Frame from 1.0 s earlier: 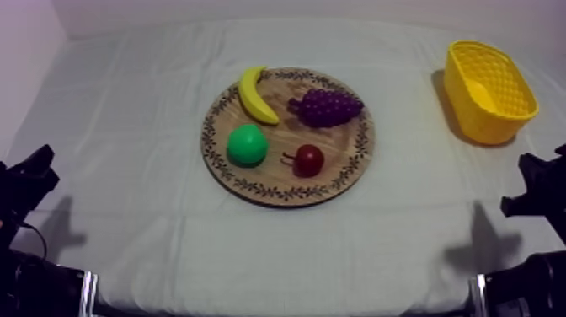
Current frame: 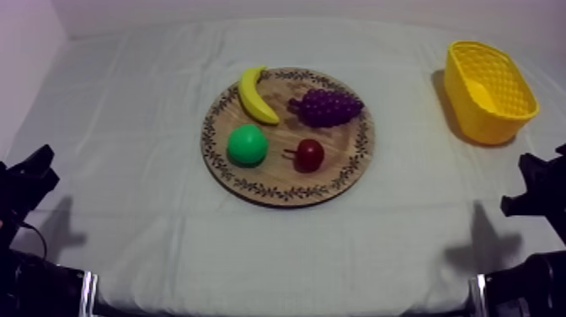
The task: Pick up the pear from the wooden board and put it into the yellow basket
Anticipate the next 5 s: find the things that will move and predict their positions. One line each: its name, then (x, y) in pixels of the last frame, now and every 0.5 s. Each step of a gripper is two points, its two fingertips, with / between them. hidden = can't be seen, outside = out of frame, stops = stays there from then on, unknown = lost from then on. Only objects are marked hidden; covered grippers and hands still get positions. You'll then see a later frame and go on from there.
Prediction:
robot's right gripper: (517, 156)/(517, 156) (521, 149)/(521, 149) (564, 82)/(564, 82) outside outside (325, 12)/(326, 12) (294, 53)/(295, 53) (246, 72)/(302, 68) (230, 99)/(291, 92) (230, 131)/(284, 122) (229, 151)/(280, 140)

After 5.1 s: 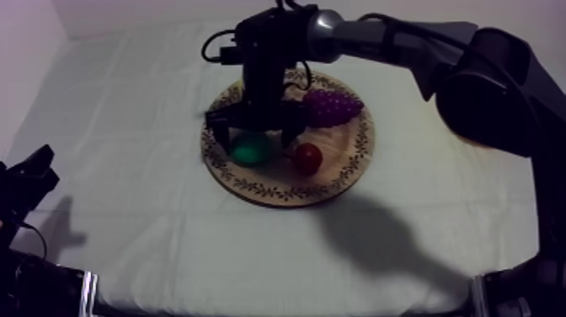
green pear: (250, 146) (250, 151) (304, 70) (371, 4) (469, 12) (493, 57) (484, 109) (497, 118) stops
robot's right gripper: (229, 154)/(281, 142) (232, 162)/(267, 151) (243, 109)/(281, 100) (341, 18)/(379, 21) (438, 17)/(471, 29) (460, 54)/(492, 68) (462, 55)/(509, 75) (483, 47)/(527, 67) (540, 63)/(548, 67) (558, 116)/(559, 116) (517, 160)/(517, 160)

